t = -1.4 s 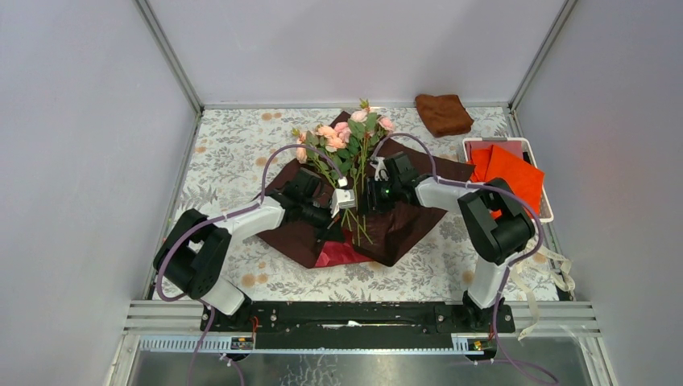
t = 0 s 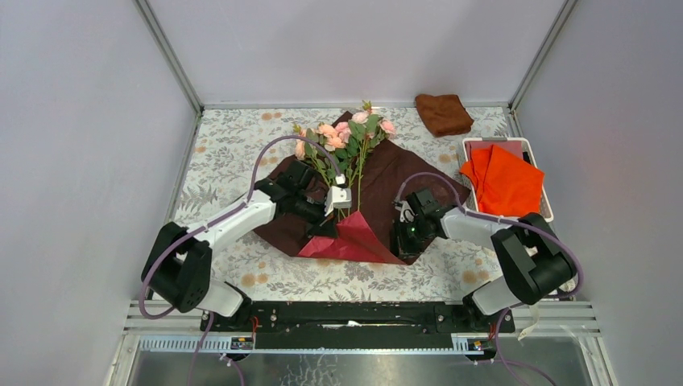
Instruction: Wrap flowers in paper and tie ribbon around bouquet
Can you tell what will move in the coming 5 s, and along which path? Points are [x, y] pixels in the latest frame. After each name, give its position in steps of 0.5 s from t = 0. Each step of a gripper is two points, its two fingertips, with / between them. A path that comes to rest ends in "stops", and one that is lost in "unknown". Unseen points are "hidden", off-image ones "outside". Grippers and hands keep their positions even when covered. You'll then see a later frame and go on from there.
robot's left gripper: [338, 236]/[338, 236] [332, 232]/[332, 232] [332, 232]/[332, 232] [330, 230]/[331, 236] [308, 250]/[307, 272] [302, 251]/[300, 267] [317, 219]/[321, 241] [324, 220]/[328, 228] [325, 222]/[325, 222] [325, 221]/[325, 221] [320, 199]/[326, 209]
robot's right gripper: [390, 260]/[390, 260] [369, 232]/[379, 223] [364, 238]/[378, 221] [365, 232]/[365, 232] [366, 230]/[366, 230] [368, 230]/[368, 230] [367, 224]/[367, 224] [366, 218]/[366, 218] [373, 212]/[378, 209] [366, 225]/[366, 225] [371, 239]/[371, 239]

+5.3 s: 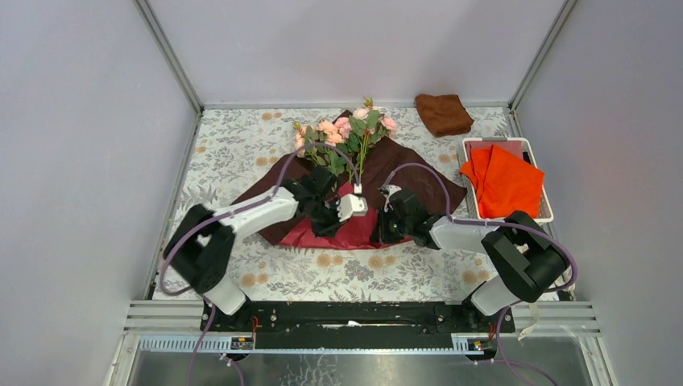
robot's left gripper: [334, 236]/[334, 237] [298, 247]/[298, 247] [253, 246]/[253, 247] [321, 237]/[321, 238] [314, 246]/[314, 246] [315, 247]/[315, 247] [315, 247]/[315, 247] [326, 237]/[328, 242] [355, 235]/[356, 238] [355, 235]/[357, 238] [338, 224]/[342, 231]
robot's right gripper: [371, 238]/[371, 238] [375, 238]/[375, 238] [377, 239]/[377, 239] [379, 239]/[379, 239] [422, 241]/[422, 241] [388, 237]/[404, 244] [385, 229]/[401, 246] [399, 238]/[399, 238] [394, 234]/[403, 239] [391, 240]/[391, 240] [393, 229]/[393, 229]

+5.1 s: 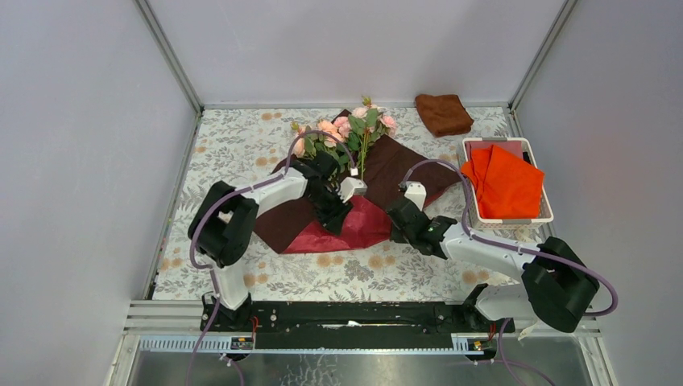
red and brown wrapping paper: [345, 194] [345, 194] [343, 194] [331, 194] [321, 195] [312, 196] [312, 197] [312, 197] [312, 200] stops
robot's left gripper: [335, 226]/[339, 233] [320, 207]/[330, 218] [329, 223]/[329, 223] [331, 220]/[331, 220] [331, 220]/[331, 220] [318, 201]/[327, 205] [307, 150]/[325, 156] [316, 173]/[319, 173] [303, 192]/[303, 192] stops
robot's right gripper: [395, 230]/[395, 230] [396, 229]/[396, 229] [394, 222]/[394, 222] [373, 218]/[373, 218] [343, 235]/[343, 235] [337, 240]/[337, 240] [338, 240]/[338, 240] [338, 240]/[338, 240] [337, 251]/[341, 237] [333, 222]/[337, 214] [338, 249]/[338, 249]

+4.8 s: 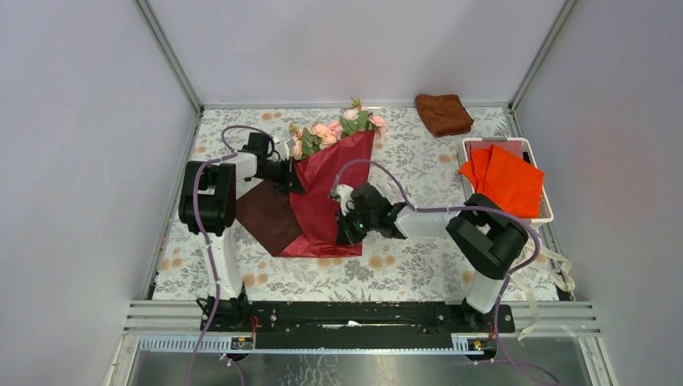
robot's left gripper: [304, 191]/[304, 191] [305, 192]/[305, 192] [305, 192]/[305, 192] [305, 193]/[305, 193] [305, 193]/[305, 193] [306, 193]/[306, 193] [306, 193]/[306, 193] [303, 192]/[304, 192] [231, 179]/[252, 181] [233, 203]/[253, 202] [273, 211]/[273, 211]
robot's right gripper: [337, 241]/[337, 241] [346, 256]/[346, 256] [321, 239]/[321, 239] [340, 239]/[340, 238] [360, 204]/[360, 204] [380, 201]/[390, 201] [370, 207]/[375, 208] [324, 205]/[324, 205] [321, 218]/[321, 218] stops

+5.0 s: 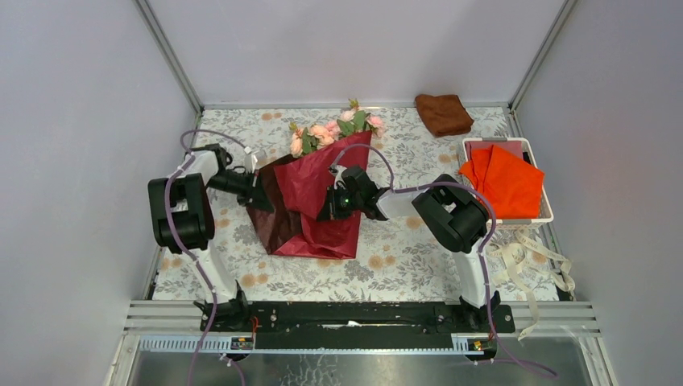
red and brown wrapping paper: [314, 203] [331, 196] [332, 195] [332, 196] [332, 198] [332, 199] stops
robot's left gripper: [274, 209]/[274, 209] [324, 196]/[324, 196] [331, 205]/[331, 205] [332, 206]/[332, 206] [349, 205]/[349, 205] [346, 213]/[346, 213] [346, 213]/[346, 213] [348, 197]/[350, 198] [334, 157]/[337, 160] [339, 232]/[339, 232] [340, 251]/[340, 253]
robot's right gripper: [318, 219]/[318, 219] [318, 221]/[318, 221] [324, 217]/[324, 217] [358, 215]/[362, 216] [344, 219]/[344, 219] [358, 216]/[364, 216] [342, 219]/[356, 222] [352, 238]/[352, 238] stops

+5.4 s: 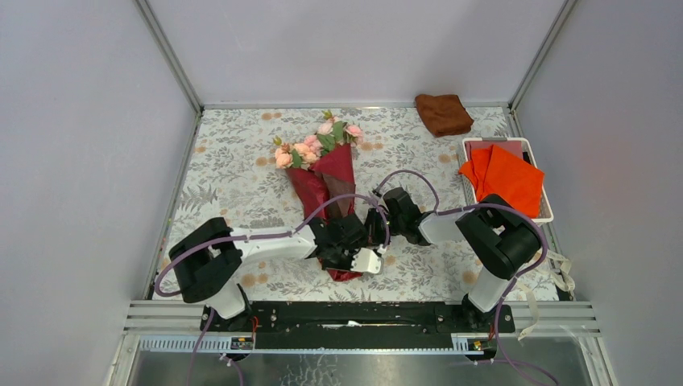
robot's left gripper: [339, 263]/[338, 269] [338, 273]/[335, 282] [328, 196]/[331, 202] [341, 192]/[346, 198] [342, 197]/[347, 202] [330, 179]/[339, 188] [298, 201]/[318, 209] [299, 197]/[320, 204] [301, 178]/[320, 195] [355, 230]/[357, 254] [357, 230]/[357, 254]
robot's right gripper: [354, 243]/[354, 243] [355, 243]/[355, 243] [357, 242]/[357, 242] [358, 239]/[364, 240] [355, 201]/[369, 201] [357, 210]/[357, 210] [359, 223]/[359, 223] [350, 207]/[358, 209] [350, 209]/[350, 209] [354, 205]/[360, 207] [463, 157]/[491, 172]

